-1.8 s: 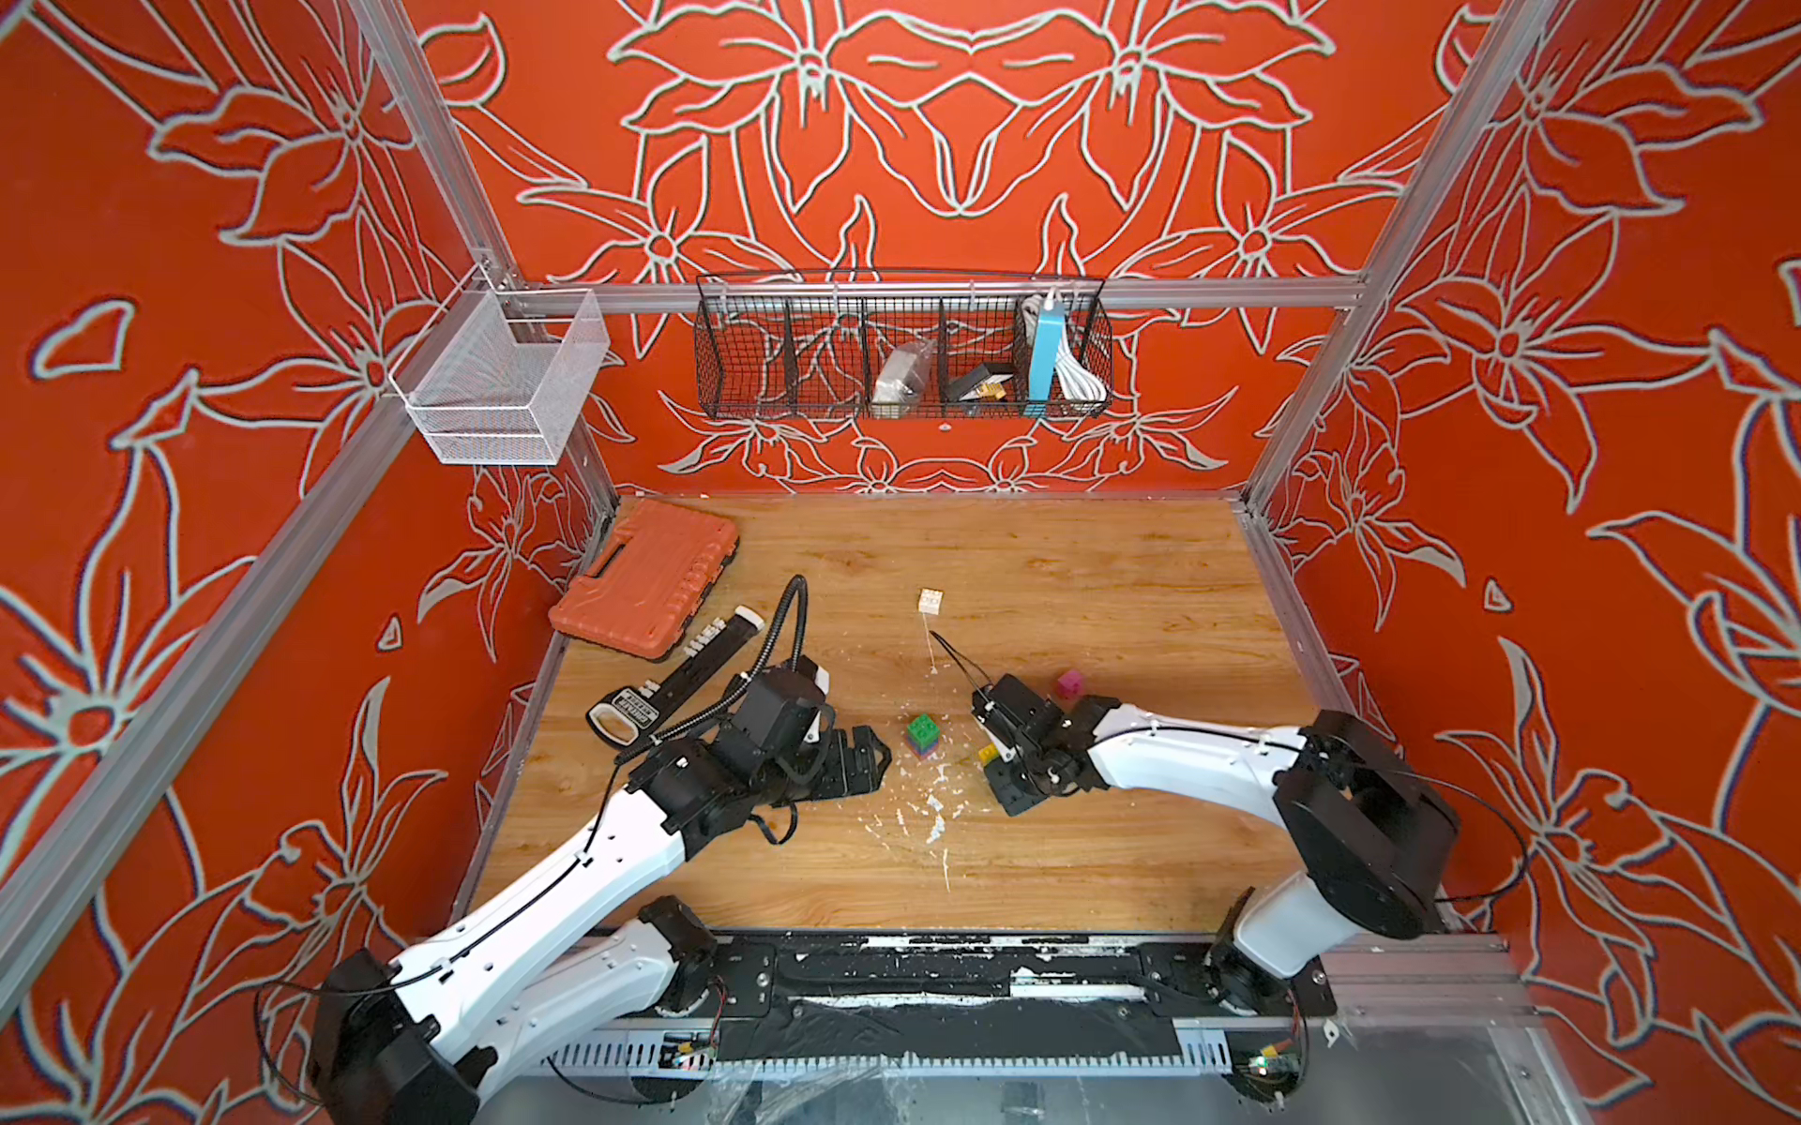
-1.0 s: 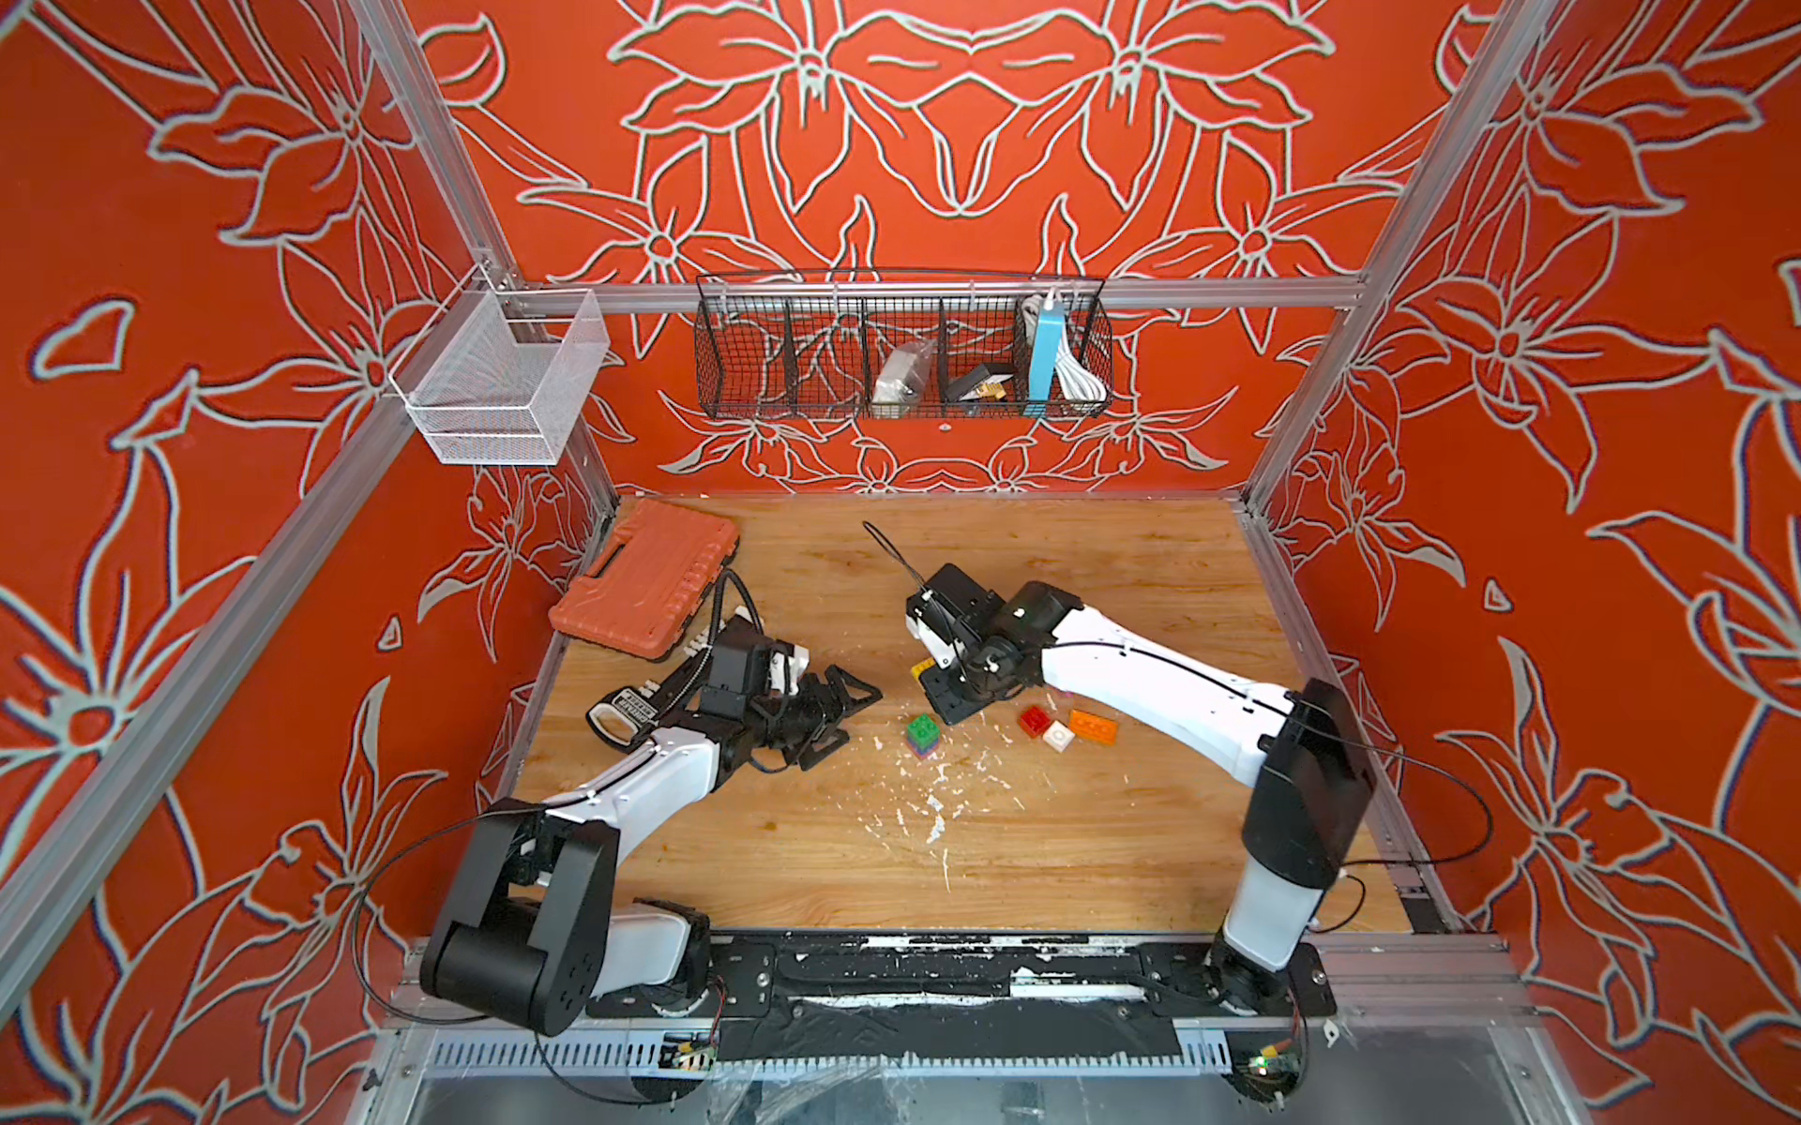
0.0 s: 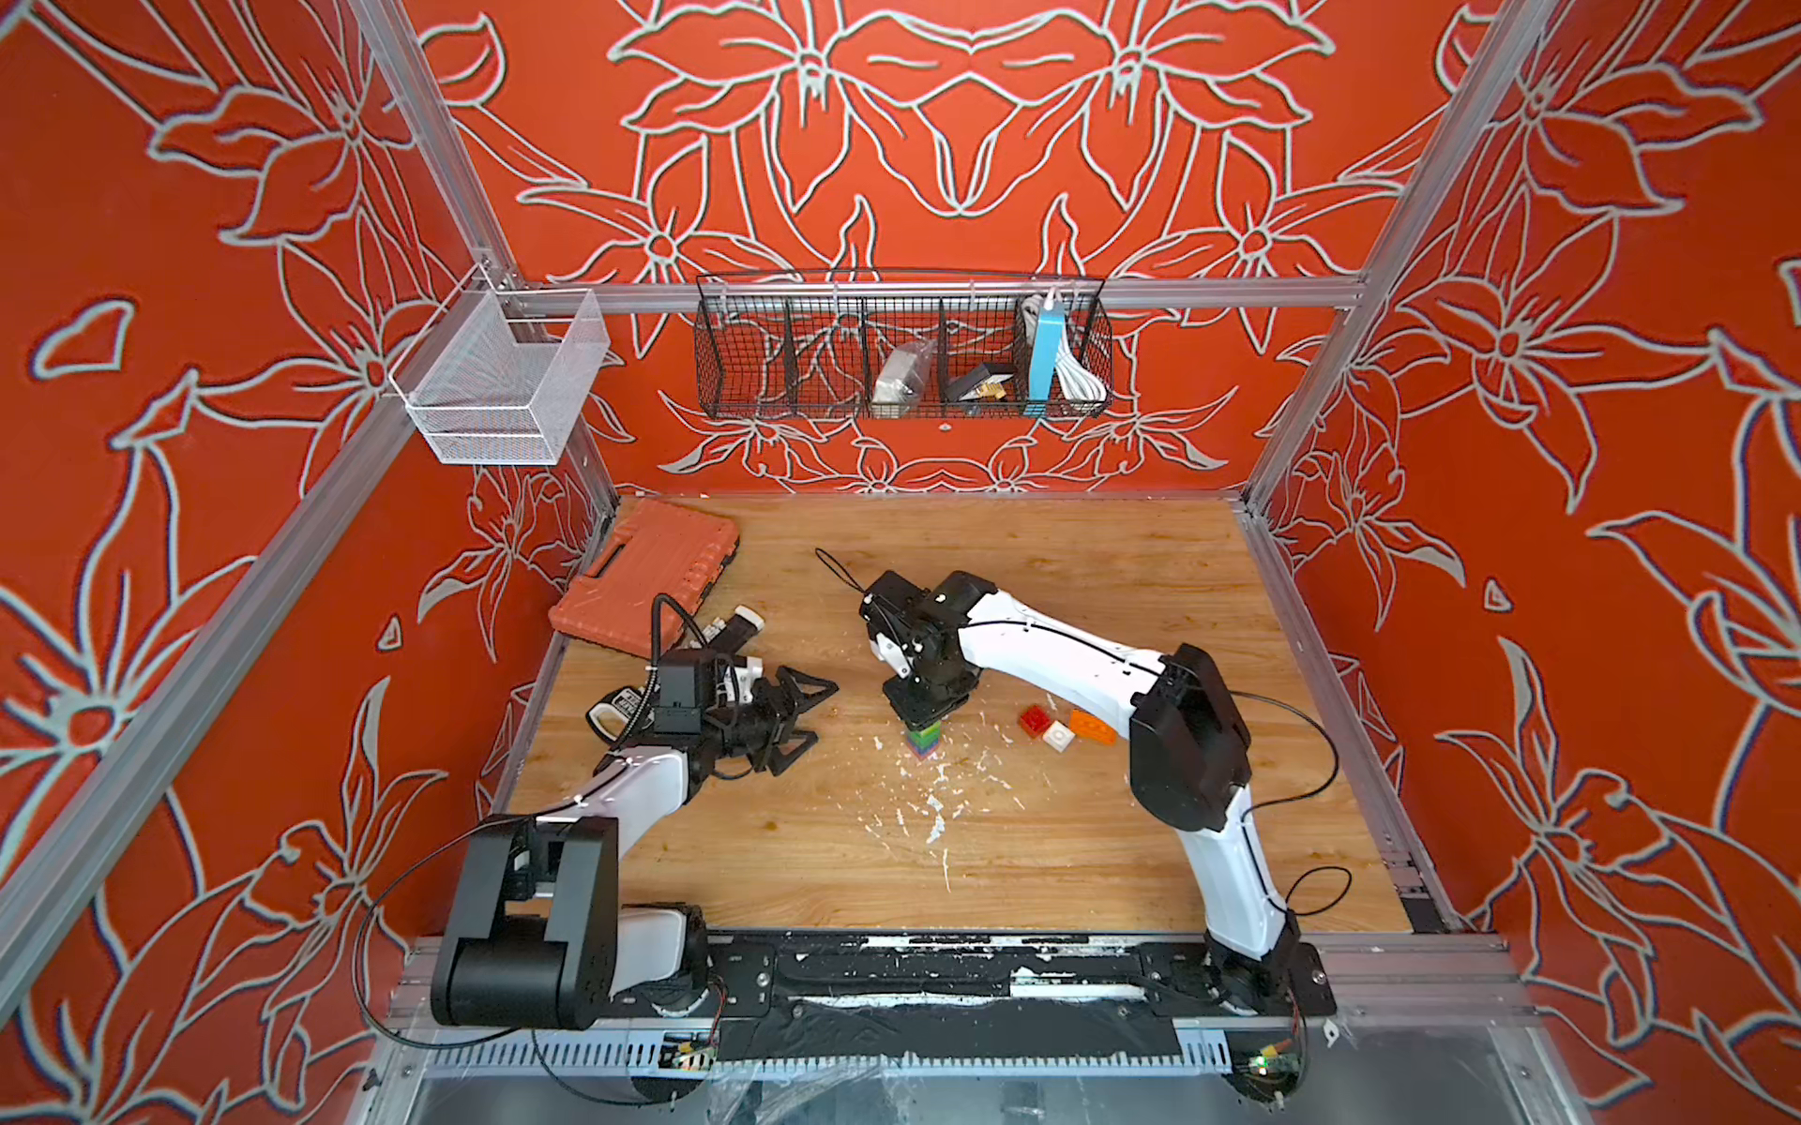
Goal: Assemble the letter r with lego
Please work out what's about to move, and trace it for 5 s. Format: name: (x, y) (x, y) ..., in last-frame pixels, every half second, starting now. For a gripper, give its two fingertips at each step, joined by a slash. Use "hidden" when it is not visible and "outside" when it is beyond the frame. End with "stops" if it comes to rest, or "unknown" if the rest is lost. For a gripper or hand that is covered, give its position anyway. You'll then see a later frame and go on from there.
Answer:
yellow lego brick: hidden hidden hidden hidden hidden hidden hidden (917, 697) (969, 625) (982, 607) (982, 607)
green, blue and pink lego stack: (920, 734) (920, 734) (920, 734) (920, 734) (920, 734) (920, 734) (922, 734) (930, 734) (967, 662) (974, 644) (974, 638)
robot's left gripper: (817, 736)/(836, 689) (818, 738)/(836, 691) (817, 740)/(836, 693) (815, 734)/(836, 689) (815, 734)/(835, 689) (816, 732)/(837, 687) (815, 728)/(839, 682) (767, 686)/(814, 643) (752, 671)/(810, 637) (879, 670)/(943, 667) (884, 672)/(948, 669)
robot's right gripper: (911, 727)/(928, 715) (910, 732)/(928, 721) (910, 731)/(928, 720) (909, 732)/(927, 720) (907, 734)/(925, 723) (910, 737)/(929, 727) (912, 742)/(929, 731) (919, 730)/(937, 720) (982, 628)/(997, 632) (979, 629)/(991, 635) (982, 614)/(1003, 629)

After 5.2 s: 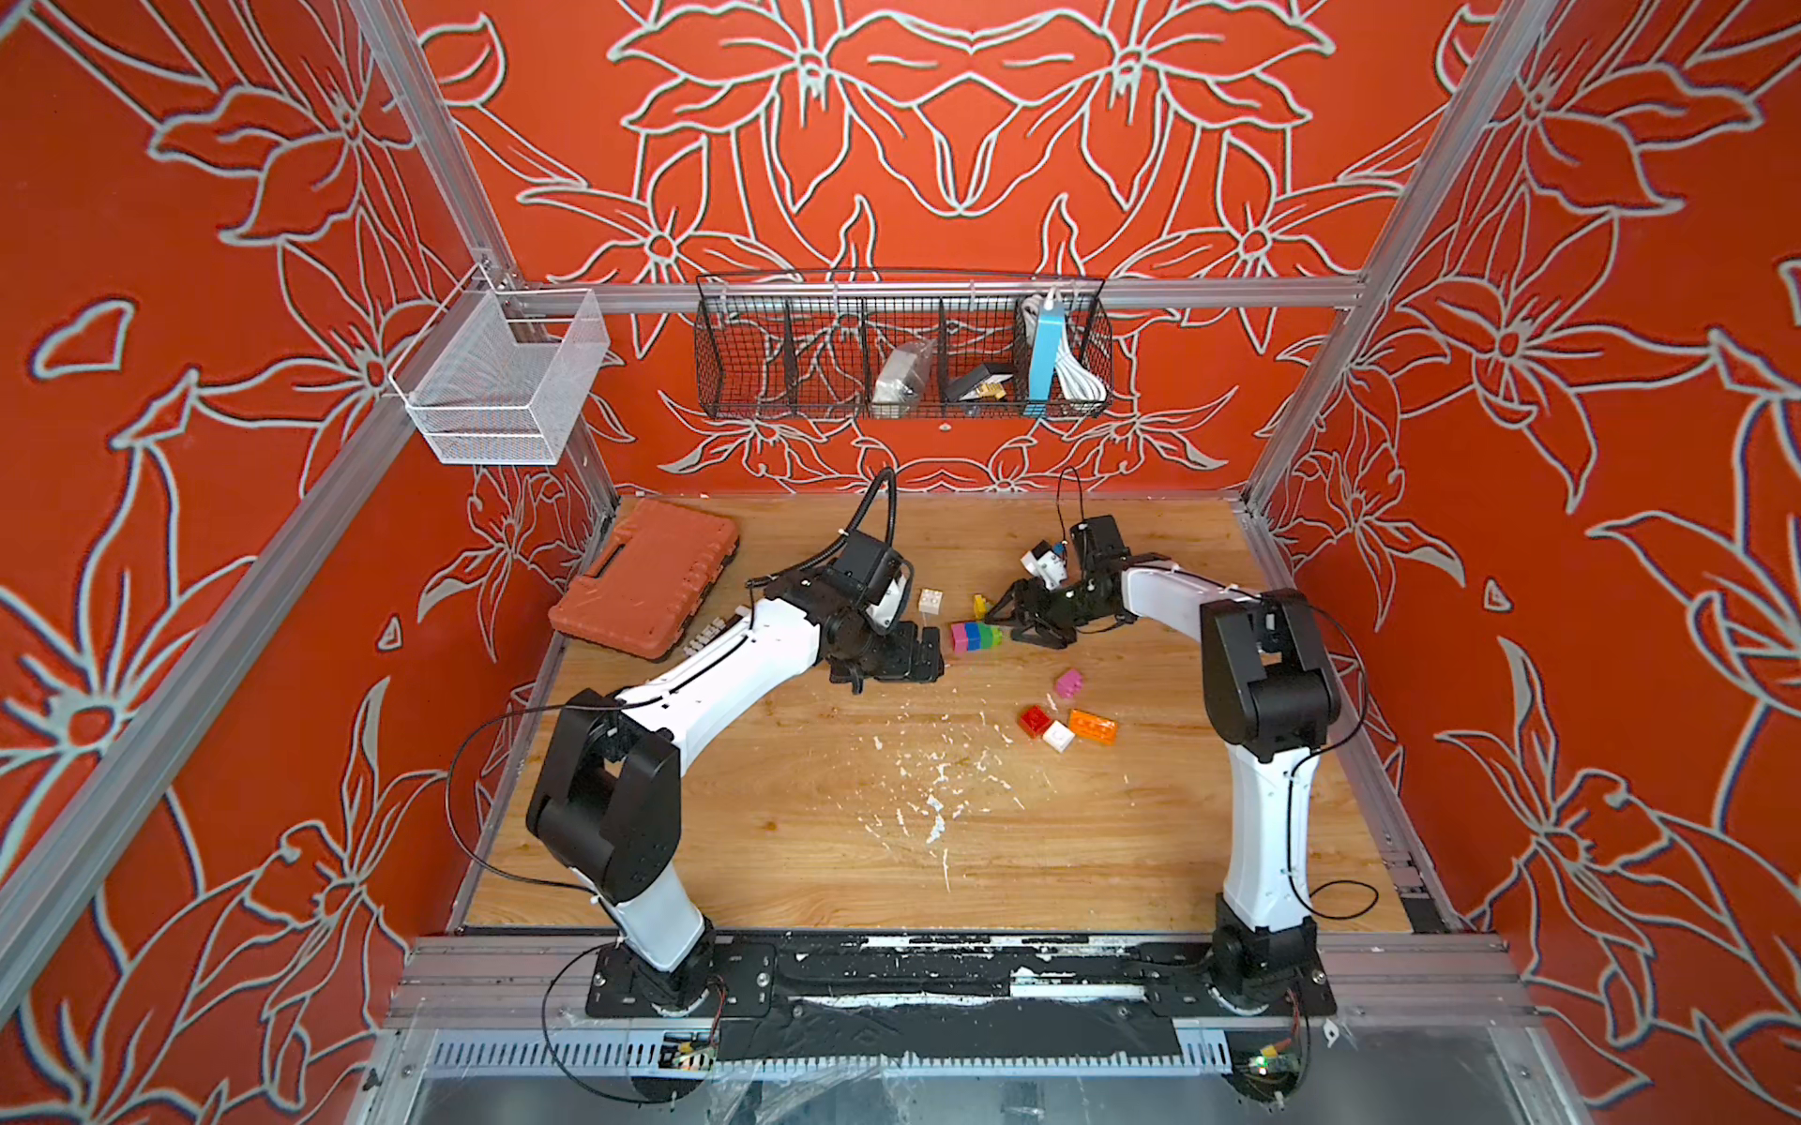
white lego brick: (929, 602) hidden hidden hidden hidden hidden hidden hidden (895, 762) stops
robot's left gripper: (878, 671)/(943, 670) (888, 622)/(943, 628) (913, 593)/(956, 601) (914, 598)/(947, 608) (920, 602)/(939, 607) (894, 690)/(915, 693) (884, 764)/(907, 769) (879, 740)/(927, 749) (904, 728)/(949, 740) (918, 724)/(963, 739) (948, 686)/(994, 697)
robot's right gripper: (988, 617)/(1013, 634) (1056, 621)/(1091, 632) (1072, 643)/(1109, 651) (1075, 648)/(1111, 656) (1076, 650)/(1111, 657) (1044, 675)/(1083, 675) (1062, 697)/(1105, 697) (1072, 715)/(1118, 717) (1076, 679)/(1107, 689) (1052, 666)/(1091, 679) (1053, 673)/(1089, 688)

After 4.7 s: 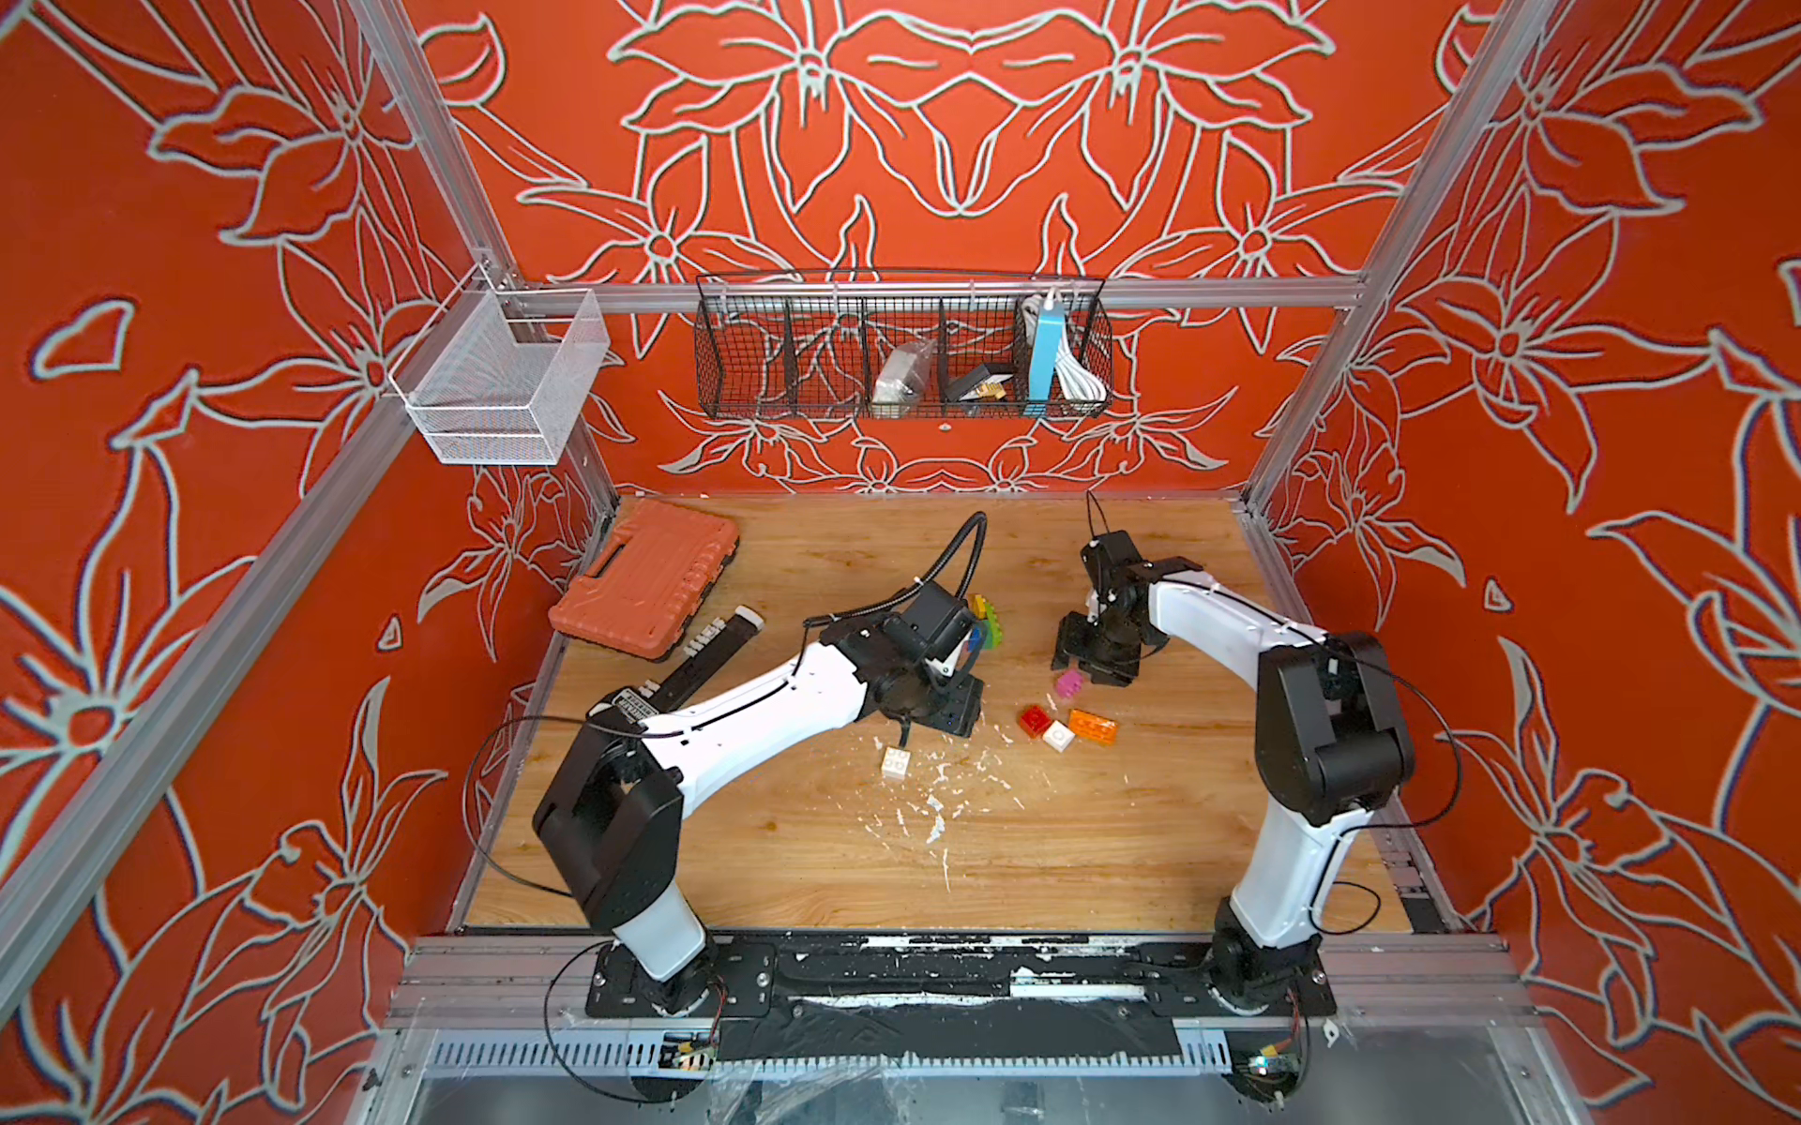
pink lego brick: (1067, 683) (1067, 683) (1065, 683) hidden hidden hidden hidden (988, 762) (988, 762) hidden hidden
robot's left gripper: (933, 702)/(979, 715) (950, 681)/(996, 692) (930, 694)/(976, 706) (893, 690)/(939, 695) (843, 707)/(888, 703) (847, 708)/(892, 703) (850, 710)/(897, 705) (931, 728)/(979, 738) (967, 748)/(1010, 753) (977, 758)/(1004, 760) (985, 753)/(1000, 754)
robot's right gripper: (1054, 665)/(1091, 679) (1051, 679)/(1083, 693) (1052, 683)/(1071, 690) (1051, 687)/(1070, 690) (989, 726)/(1008, 722) (990, 763)/(1009, 757) (969, 766)/(1003, 758) (1048, 714)/(1081, 720) (1091, 712)/(1122, 723) (1097, 712)/(1128, 723) (1103, 698)/(1131, 705)

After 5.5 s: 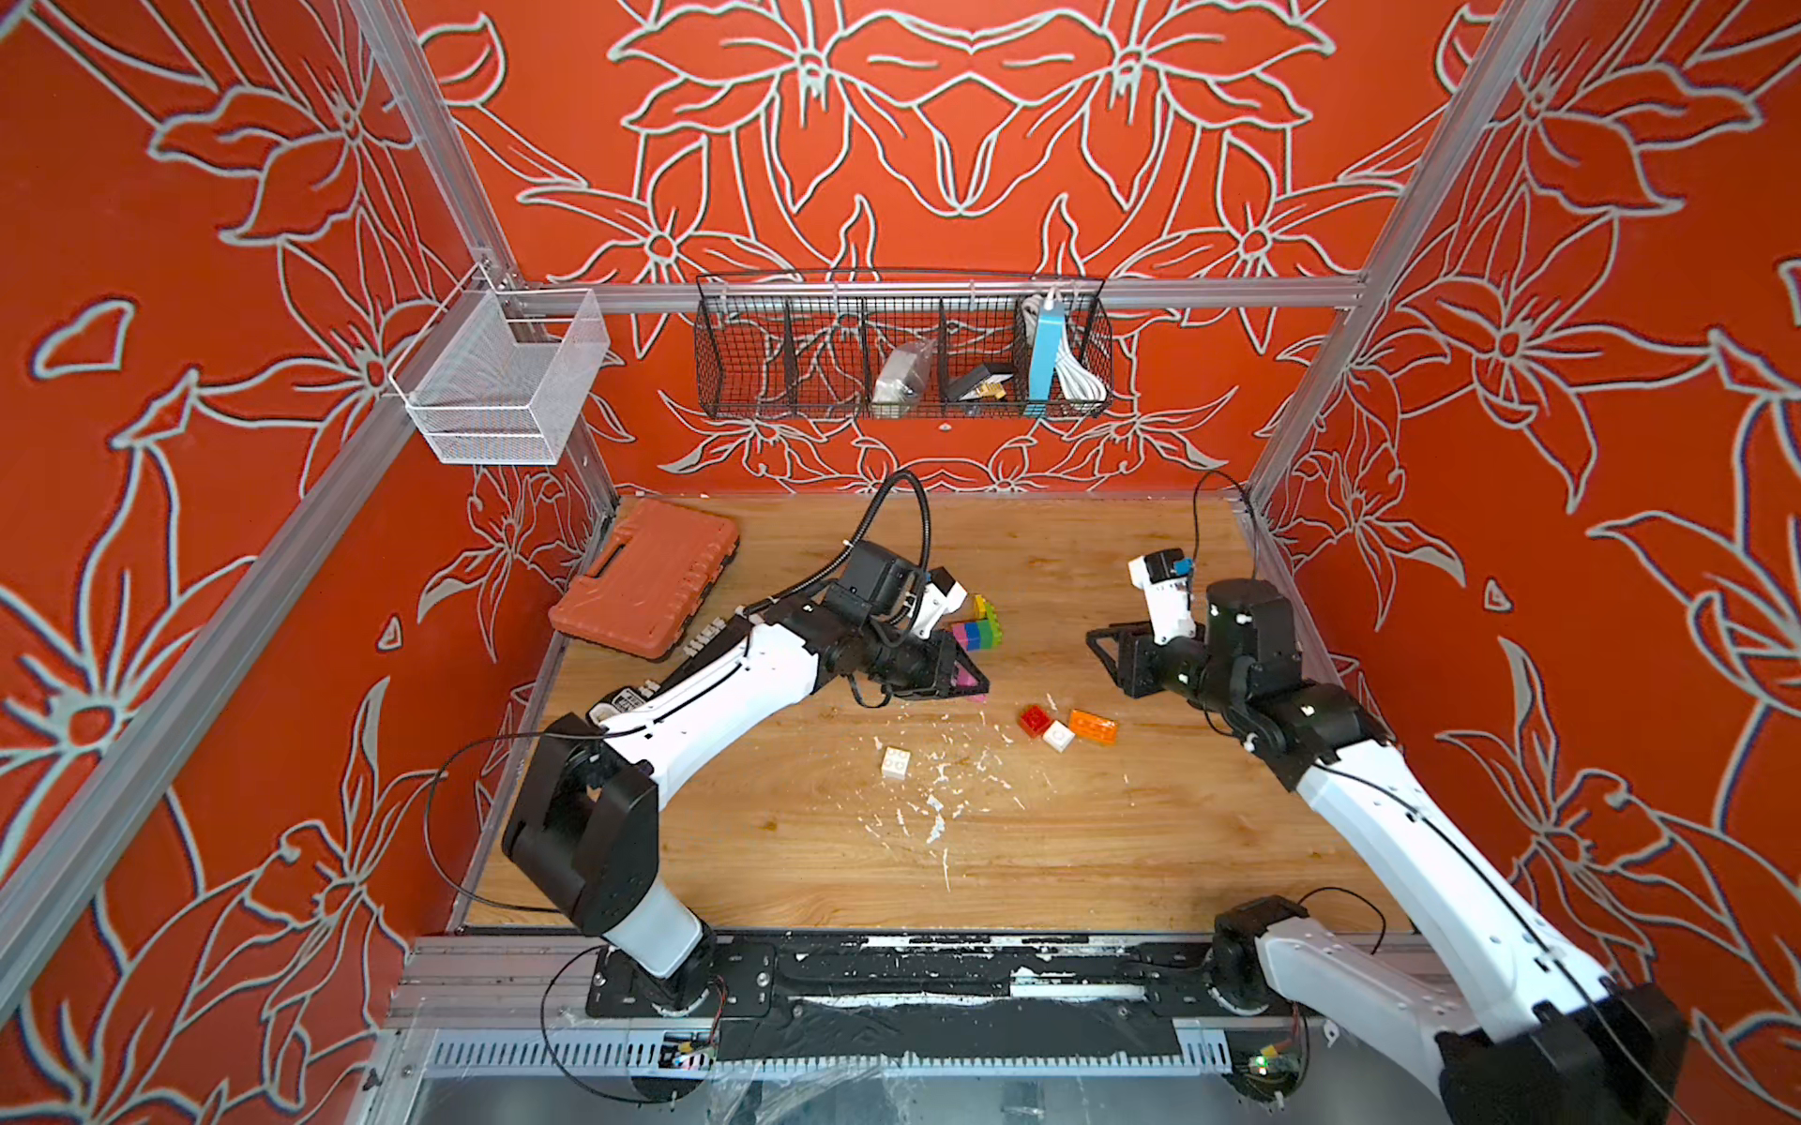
pink lego brick: (962, 678) (961, 683) (963, 686) (974, 694) (980, 718) (977, 737) hidden hidden hidden hidden hidden
robot's left gripper: (975, 690)/(987, 688) (969, 693)/(978, 691) (973, 696)/(981, 694) (974, 695)/(982, 693) (976, 695)/(984, 693) (973, 695)/(989, 689) (865, 665)/(912, 650) (797, 677)/(851, 658) stops
robot's right gripper: (1088, 636)/(1109, 631) (992, 694)/(1013, 649) (973, 718)/(987, 668) (967, 709)/(974, 683) (961, 704)/(970, 675) (963, 702)/(971, 678) (969, 738)/(980, 719) (977, 787)/(990, 771) stops

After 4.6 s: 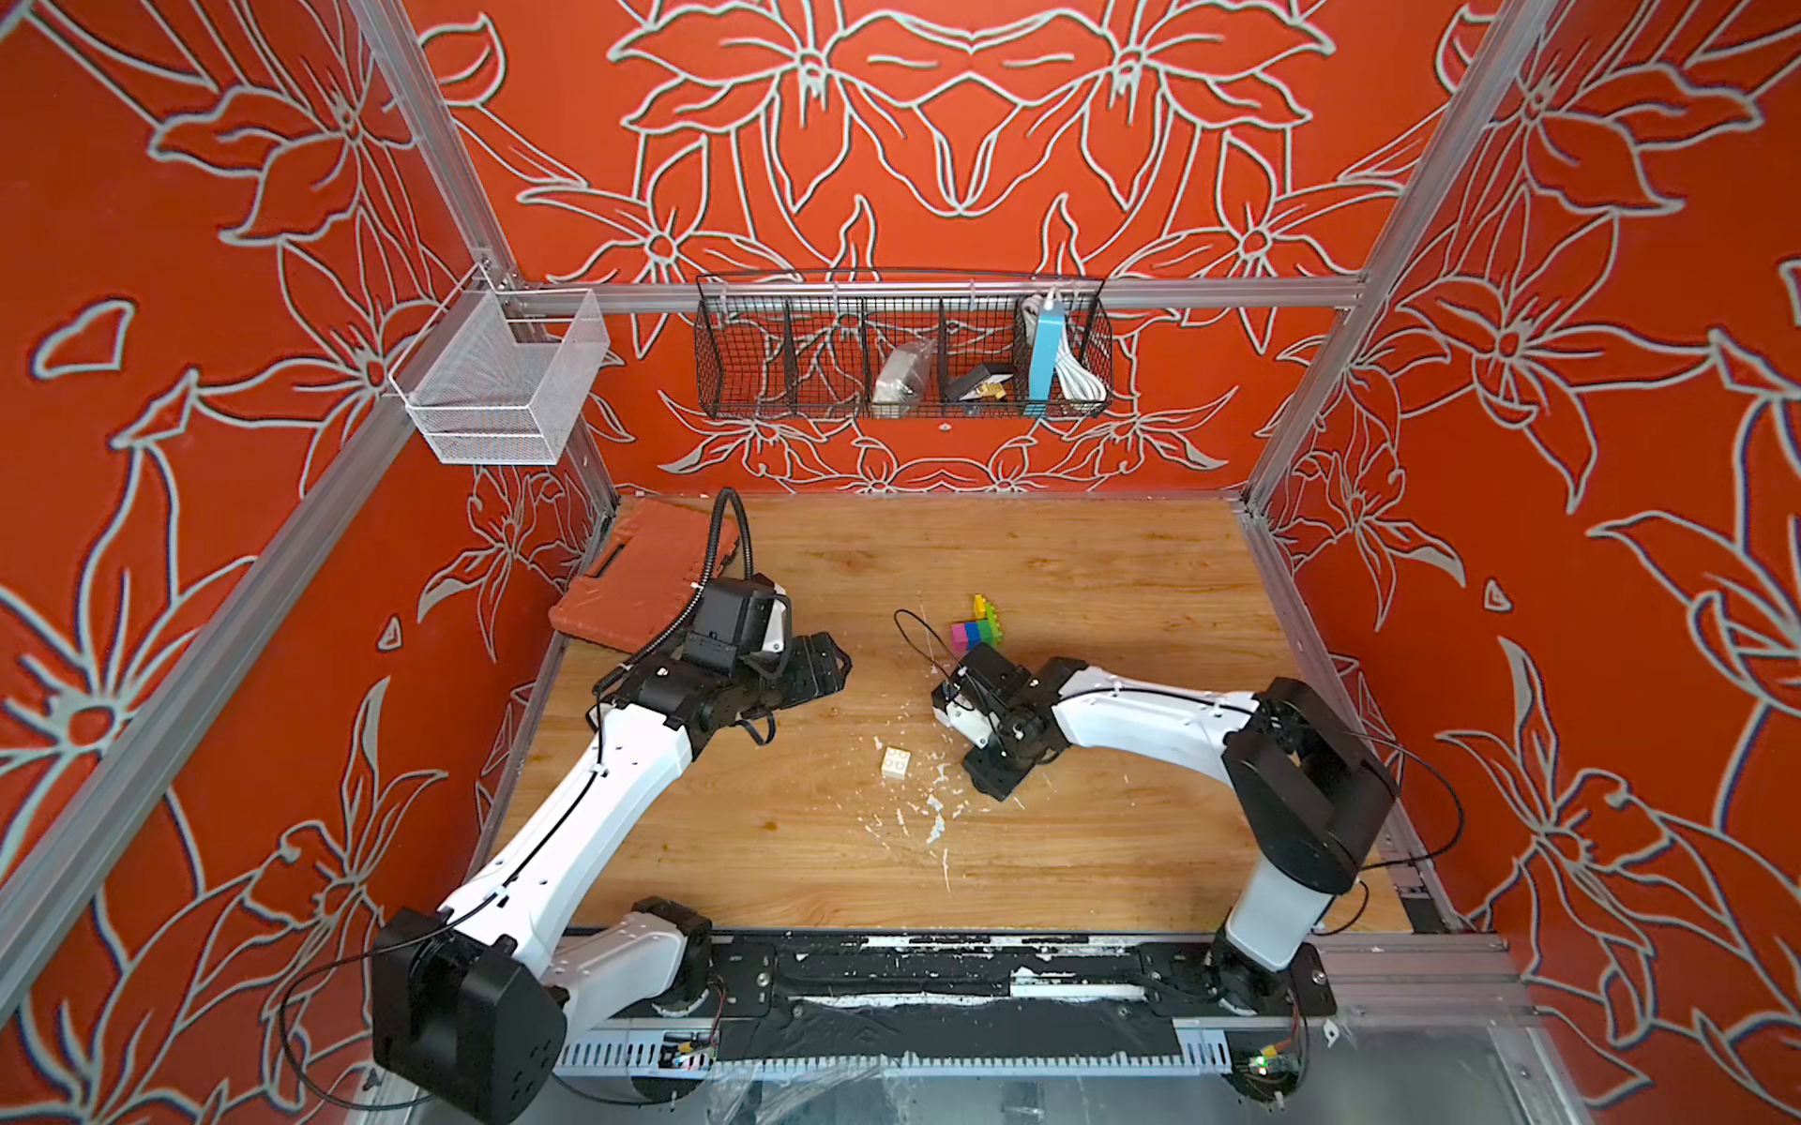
robot's left gripper: (796, 682)/(849, 663) (796, 683)/(849, 663) (810, 733)/(855, 706) (799, 740)/(821, 698) (771, 735)/(787, 690) stops
robot's right gripper: (977, 788)/(997, 766) (981, 785)/(996, 770) (953, 759)/(965, 742) (905, 758)/(914, 738) (889, 758)/(897, 738) (890, 764)/(898, 744) stops

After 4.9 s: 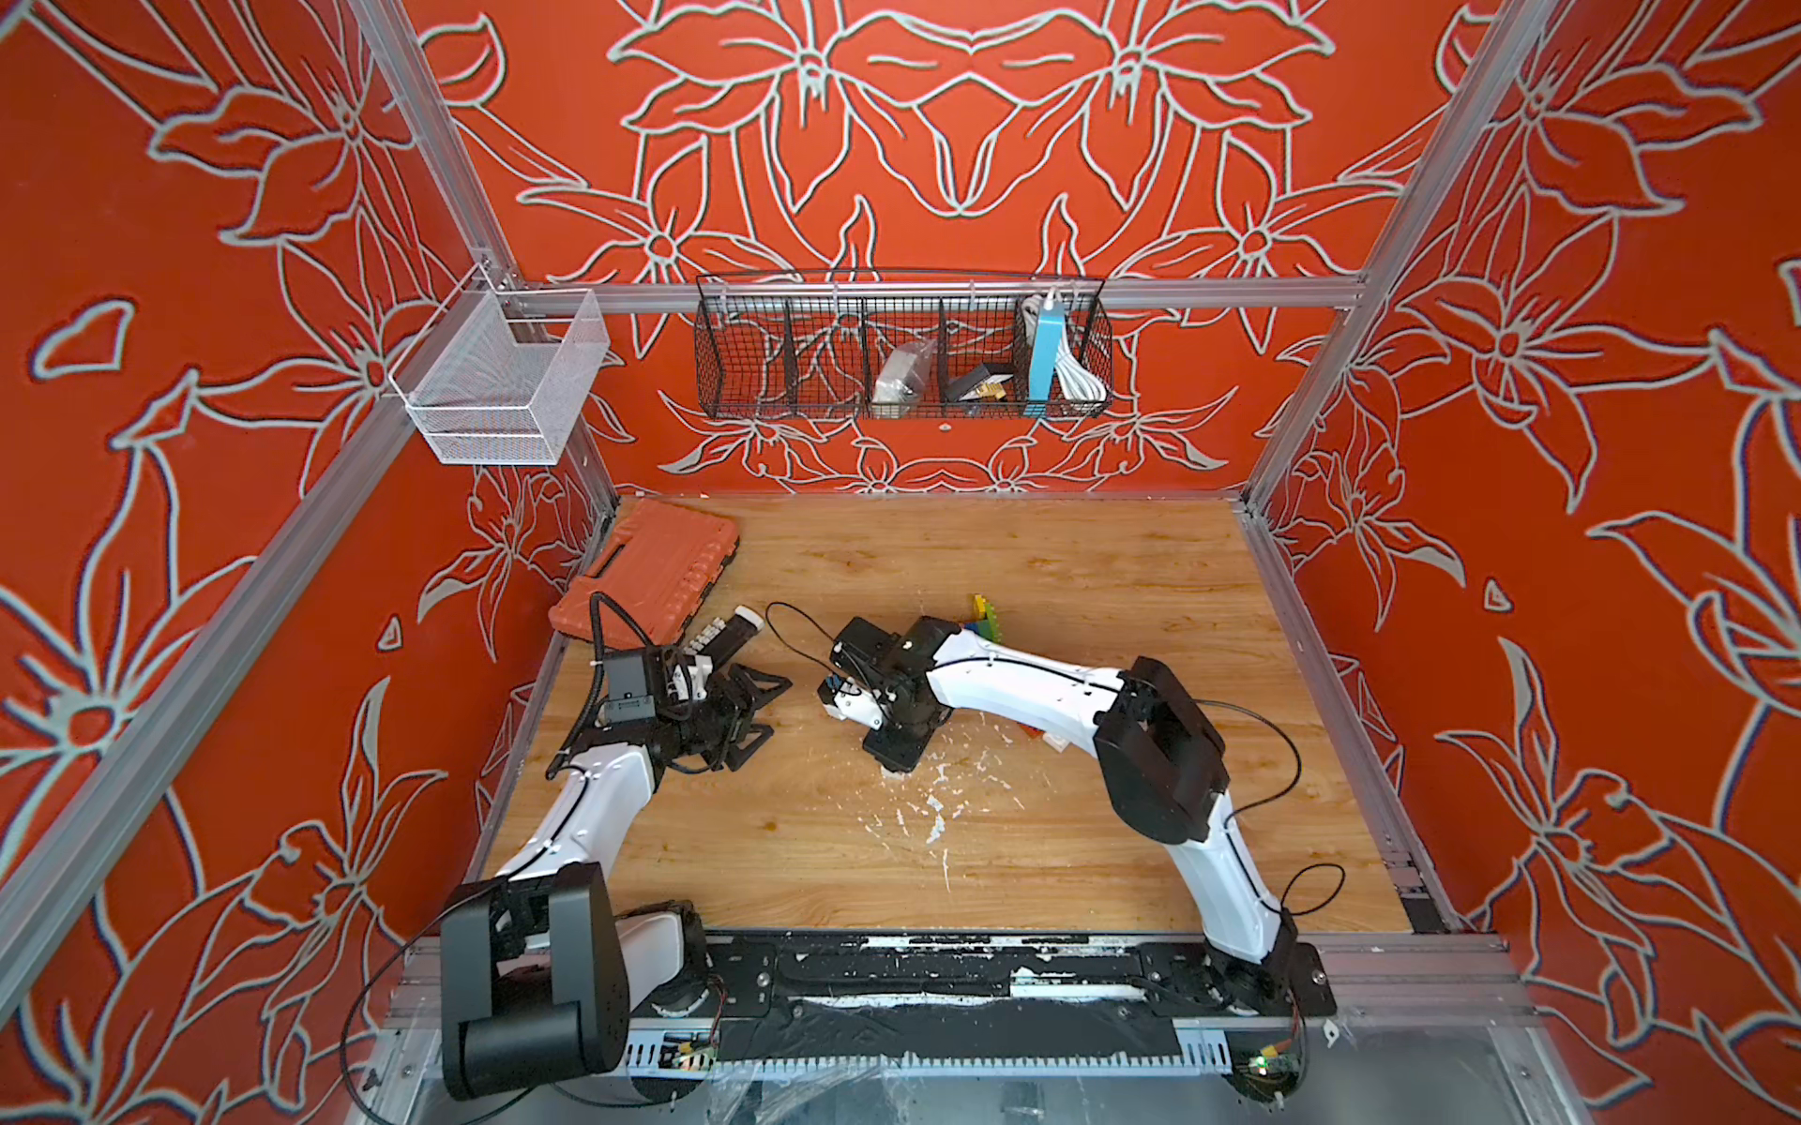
robot's left gripper: (773, 728)/(789, 684) (773, 728)/(789, 684) (772, 730)/(789, 685) (783, 721)/(808, 679) (780, 723)/(807, 679) (779, 726)/(807, 681) (789, 717)/(828, 672) (794, 708)/(840, 669) (880, 689)/(933, 683) (993, 699)/(1034, 722) (1006, 710)/(1041, 740)
robot's right gripper: (892, 773)/(902, 755) (894, 775)/(902, 756) (896, 772)/(906, 754) (899, 763)/(914, 749) (902, 762)/(919, 748) (904, 760)/(922, 748) (945, 722)/(964, 714) (949, 729)/(998, 708) (1016, 678)/(1065, 672) (1119, 699)/(1151, 724) (1145, 681)/(1173, 708)

